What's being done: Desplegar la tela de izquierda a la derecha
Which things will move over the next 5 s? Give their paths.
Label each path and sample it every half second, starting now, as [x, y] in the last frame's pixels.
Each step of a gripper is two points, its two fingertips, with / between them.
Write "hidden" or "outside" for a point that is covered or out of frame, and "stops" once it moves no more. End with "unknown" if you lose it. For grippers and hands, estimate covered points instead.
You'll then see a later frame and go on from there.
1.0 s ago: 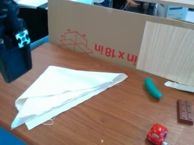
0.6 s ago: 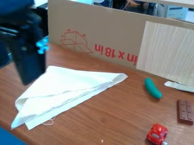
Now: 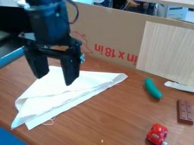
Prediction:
white folded cloth: [63, 93] [63, 93] [63, 93] [63, 93] [63, 93] [64, 92] [70, 91] [81, 89] [96, 89] [95, 87] [83, 81]
black robot gripper: [40, 77]/[69, 84] [47, 81]/[71, 84] [55, 82]/[74, 84] [57, 81]/[74, 83] [56, 79]/[73, 82] [61, 81]/[78, 87] [68, 83]/[85, 88] [78, 81]/[96, 85] [94, 81]/[112, 85] [93, 80]/[110, 84] [81, 73]/[96, 78]

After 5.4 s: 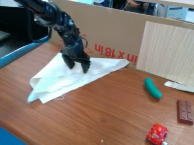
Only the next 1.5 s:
white folded cloth: [73, 75] [65, 82] [57, 88] [49, 95]
black robot gripper: [71, 68]/[85, 73] [64, 74]/[77, 80] [58, 80]/[70, 88] [52, 86]/[62, 95]

